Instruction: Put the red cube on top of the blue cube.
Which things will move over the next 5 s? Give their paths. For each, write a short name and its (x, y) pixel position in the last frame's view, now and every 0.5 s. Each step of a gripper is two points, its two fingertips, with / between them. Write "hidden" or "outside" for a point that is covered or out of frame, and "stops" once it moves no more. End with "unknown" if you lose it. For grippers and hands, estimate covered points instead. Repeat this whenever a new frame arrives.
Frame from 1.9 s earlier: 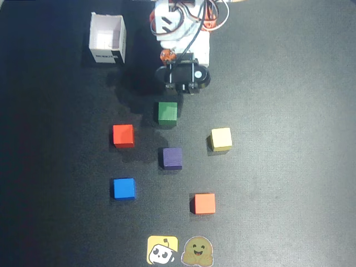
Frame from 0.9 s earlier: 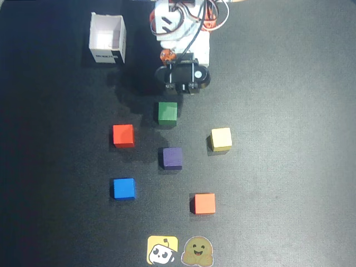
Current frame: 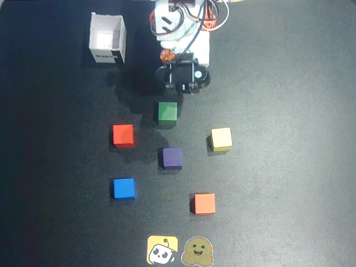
gripper: (189, 91)/(188, 91) (189, 91)/(188, 91) (189, 91)/(188, 91) (189, 91)/(188, 91) (189, 91)/(188, 91) (189, 91)/(188, 91) (189, 101)/(189, 101) (187, 104)/(187, 104) (148, 112)/(148, 112) (131, 120)/(123, 116) (132, 124)/(116, 114)

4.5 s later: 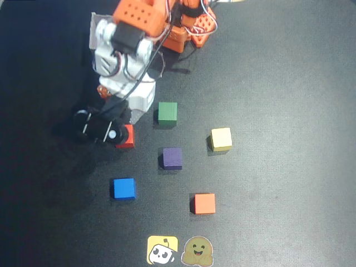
gripper: (131, 121)/(122, 116) (132, 124)/(117, 114) (133, 126)/(115, 120) (131, 131)/(113, 127) (131, 135)/(113, 131) (131, 133)/(113, 129) (132, 132)/(114, 128) (135, 135)/(118, 130) (136, 139)/(119, 134) (136, 140)/(125, 136) (134, 131)/(122, 127)

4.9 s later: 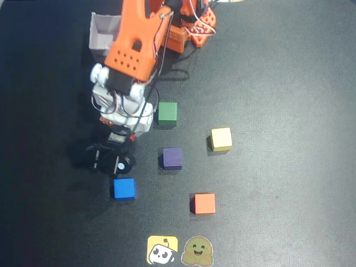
red cube: (124, 131) (118, 145) (112, 159) (116, 169) (119, 176) (120, 179) (122, 180) stops
gripper: (135, 132)/(124, 128) (124, 140)/(112, 135) (122, 161)/(111, 155) (128, 176)/(115, 172) (131, 179)/(119, 176) (131, 181)/(118, 178) (133, 182)/(120, 179) (133, 184)/(120, 181) (132, 185)/(120, 182) (134, 186)/(120, 182) (134, 186)/(116, 180)

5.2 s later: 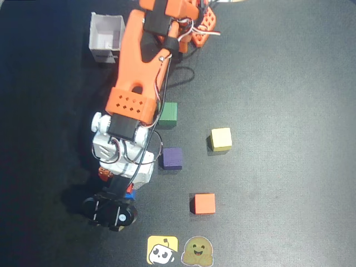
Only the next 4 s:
gripper: (134, 186)/(115, 180) (135, 189)/(116, 181) (136, 185)/(115, 177) (140, 169)/(126, 165) (157, 138)/(156, 138) (180, 114)/(179, 114) (184, 100)/(184, 100) (184, 92)/(184, 92) (184, 92)/(184, 92)

